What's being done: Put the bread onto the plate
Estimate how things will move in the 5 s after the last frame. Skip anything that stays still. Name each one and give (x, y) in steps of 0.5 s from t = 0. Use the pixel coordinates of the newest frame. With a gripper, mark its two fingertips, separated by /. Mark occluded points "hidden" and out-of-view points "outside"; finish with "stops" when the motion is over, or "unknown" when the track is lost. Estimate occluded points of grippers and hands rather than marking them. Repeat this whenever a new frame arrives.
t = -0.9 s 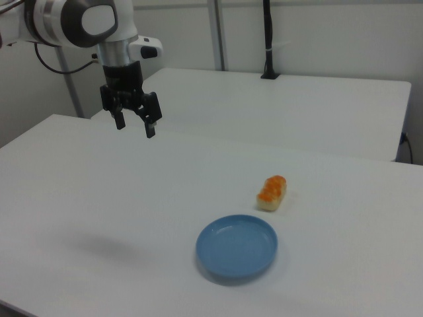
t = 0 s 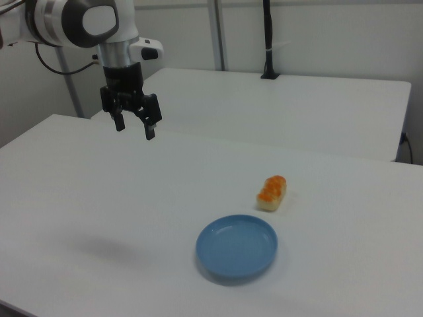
orange-topped bread roll: (272, 193) (272, 193) (272, 193) (272, 193) (272, 193) (272, 193) (260, 200) (242, 211) (225, 223) (221, 234) (218, 242)
gripper: (152, 138)/(125, 130) (167, 134)/(141, 126) (227, 151)/(203, 144) (260, 182)/(236, 176) (281, 185)/(256, 180) (282, 191)/(257, 186) (279, 193)/(269, 191) (260, 185)/(247, 184) (235, 228)/(217, 225) (235, 222)/(203, 216) (181, 144)/(150, 139)

